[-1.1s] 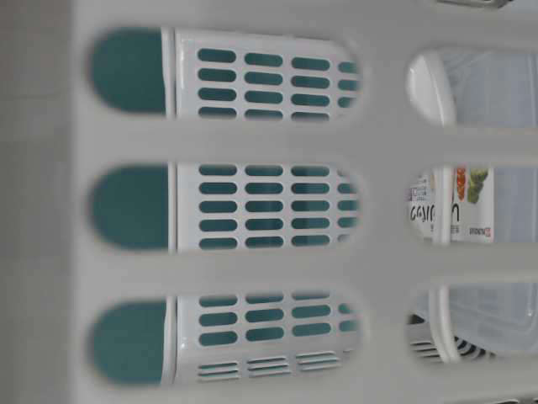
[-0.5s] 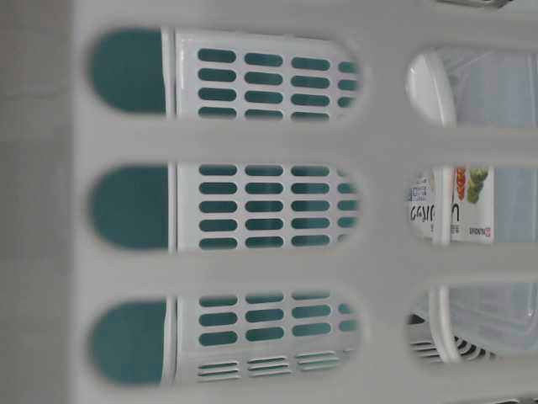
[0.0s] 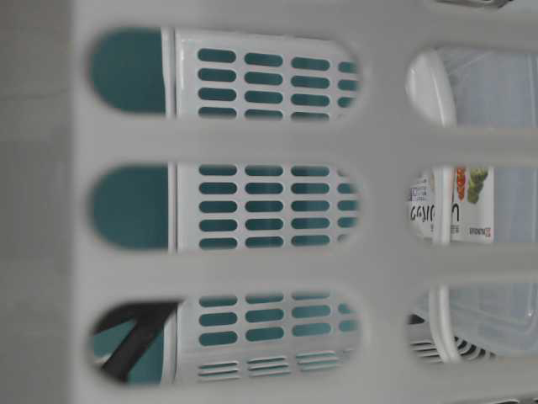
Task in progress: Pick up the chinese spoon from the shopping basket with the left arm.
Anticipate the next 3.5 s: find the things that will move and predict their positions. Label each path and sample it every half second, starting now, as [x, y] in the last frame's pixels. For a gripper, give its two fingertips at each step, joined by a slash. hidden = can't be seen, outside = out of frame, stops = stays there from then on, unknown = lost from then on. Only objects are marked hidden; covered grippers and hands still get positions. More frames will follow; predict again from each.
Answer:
white chinese spoon: [435, 194] [438, 193] [440, 192] [442, 192] [233, 190] hidden hidden hidden
black robot gripper: [198, 291]/[185, 274] [290, 254]/[278, 236] [381, 216]/[371, 198] [473, 179]/[463, 160] [259, 173]/[248, 160] outside outside outside

